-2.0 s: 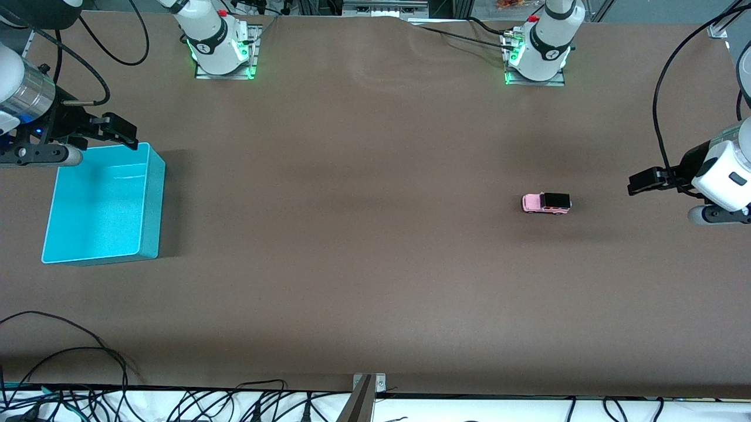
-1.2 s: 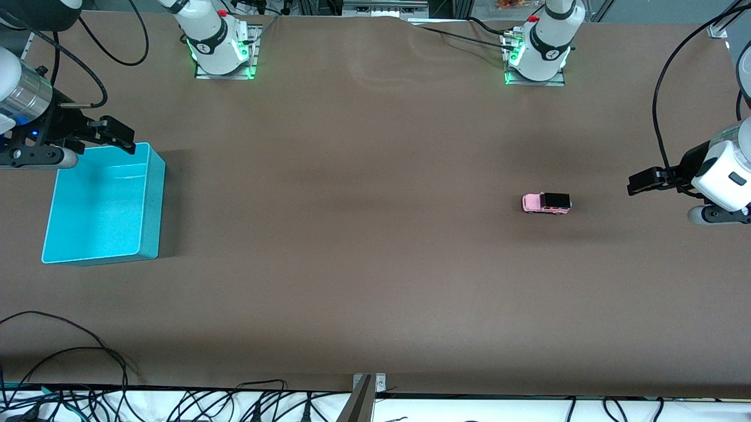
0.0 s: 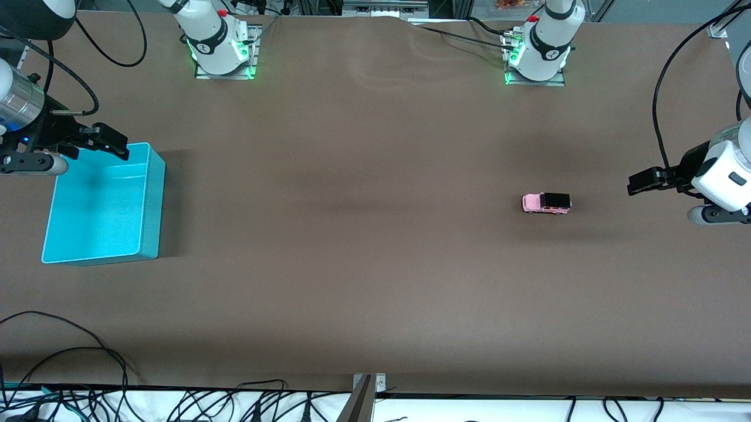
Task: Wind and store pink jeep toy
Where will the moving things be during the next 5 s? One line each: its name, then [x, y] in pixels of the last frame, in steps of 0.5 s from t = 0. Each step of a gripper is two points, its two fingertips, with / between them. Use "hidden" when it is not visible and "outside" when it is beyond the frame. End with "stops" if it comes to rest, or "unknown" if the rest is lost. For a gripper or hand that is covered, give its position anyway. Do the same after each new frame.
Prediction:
robot's right gripper: [79, 155]/[125, 156] [80, 158]/[126, 158] [80, 158]/[125, 159] [81, 158]/[126, 159] [81, 158]/[127, 158] [83, 158]/[129, 158] [83, 158]/[129, 158] [83, 159]/[129, 159] [83, 160]/[129, 160] [87, 167]/[133, 166] [88, 168]/[133, 167]

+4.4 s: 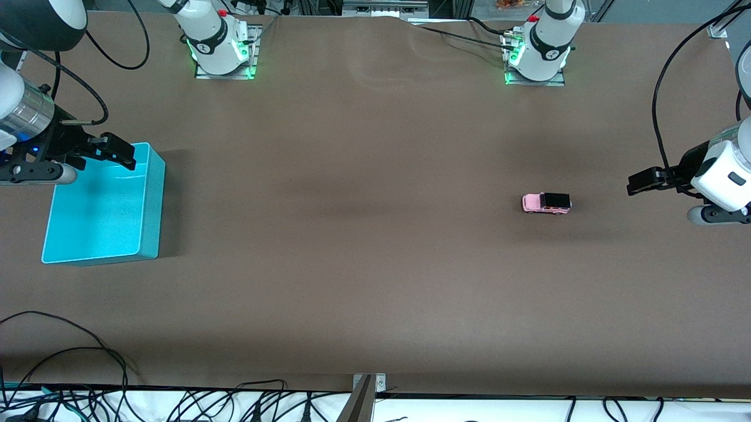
pink toy jeep: [547, 203] [547, 203] [547, 203] [547, 203] [547, 203] [547, 203] [547, 203] [547, 203] [547, 203] [543, 204] [526, 209]
robot's left gripper: [631, 190]/[676, 187] [631, 190]/[676, 187] [631, 198]/[671, 184] [614, 222]/[639, 193] [592, 233]/[600, 198] [577, 230]/[576, 197] [559, 223]/[556, 193] [557, 218]/[552, 189] [549, 213]/[545, 190] [548, 210]/[546, 195] [534, 220]/[532, 204]

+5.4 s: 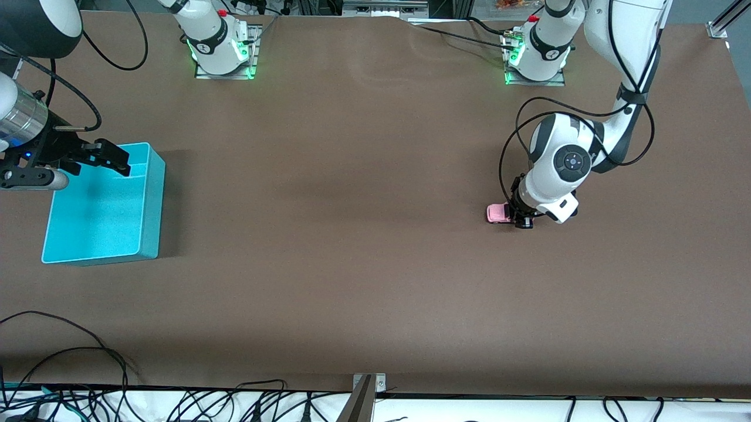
pink toy jeep: [510, 213] [507, 220] [514, 220] [546, 223] [578, 225] [564, 226] [520, 226] [475, 226] [400, 226] [299, 224] [214, 222]
robot's left gripper: [512, 221]/[510, 205] [508, 227]/[506, 211] [516, 228]/[514, 212] [544, 231]/[542, 215] [588, 233]/[585, 217] [595, 237]/[591, 217] [632, 238]/[632, 204] [655, 245]/[668, 211] [660, 249]/[696, 230] [648, 236]/[695, 234] [644, 204]/[691, 202]

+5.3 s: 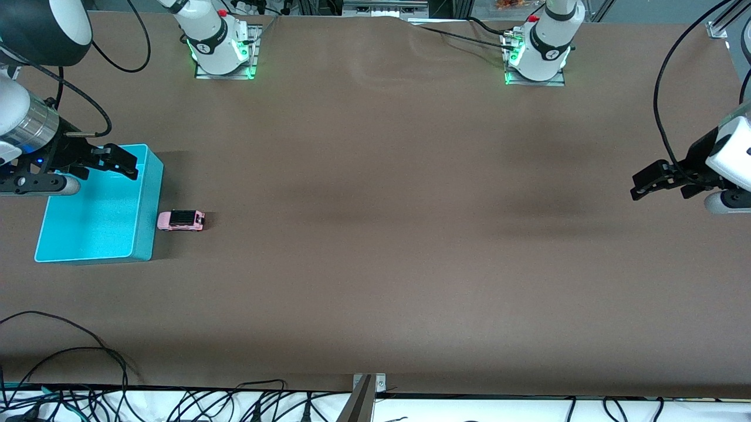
robot's left gripper: [634, 195]/[681, 193] [633, 192]/[680, 190] [634, 189]/[680, 187] [632, 172]/[676, 169] stops
robot's right gripper: [89, 175]/[133, 175] [89, 178]/[134, 178] [94, 180]/[137, 183] [103, 194]/[144, 199] [114, 192]/[153, 198] [144, 206]/[179, 211] [163, 211]/[192, 221] [158, 204]/[176, 225] [166, 203]/[172, 229] [180, 208]/[182, 234] [183, 217]/[184, 231]

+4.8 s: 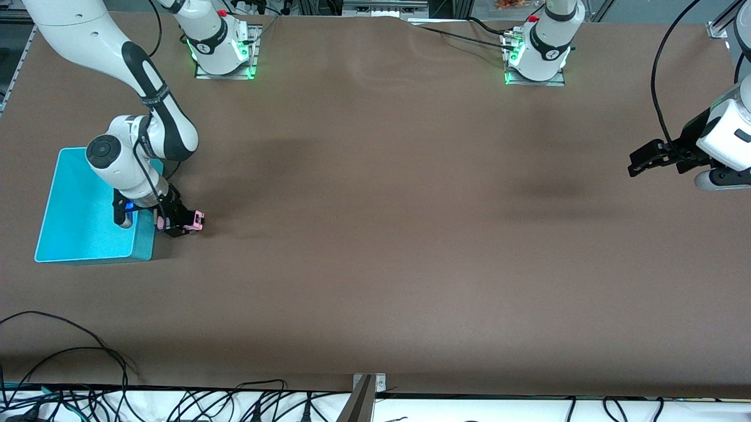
pink toy jeep: [181, 220] [177, 225] [138, 209] [102, 192] [92, 180] [96, 180] stops
robot's right gripper: [183, 211]/[185, 232] [180, 219]/[181, 234] [152, 201]/[157, 216] [86, 184]/[102, 193] [88, 173]/[104, 178] [90, 174]/[106, 179] [74, 176]/[103, 185] [60, 163]/[94, 172] [38, 142]/[77, 155] [60, 158]/[100, 166] [61, 146]/[103, 152]

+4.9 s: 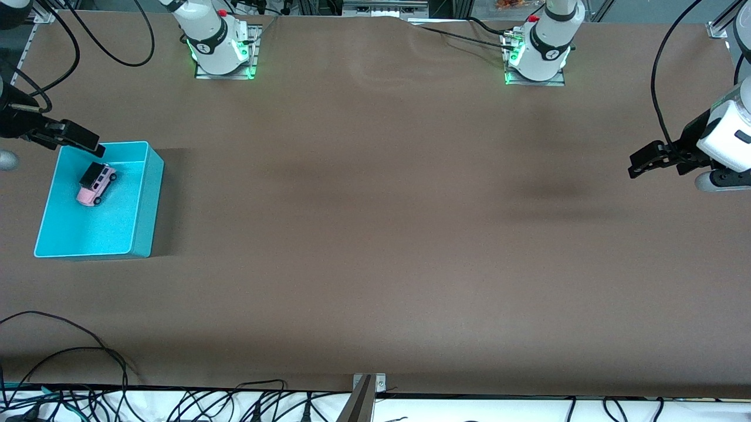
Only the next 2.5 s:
robot's right gripper: [58, 146]/[101, 153] [76, 142]/[119, 144] [76, 134]/[120, 136] stops

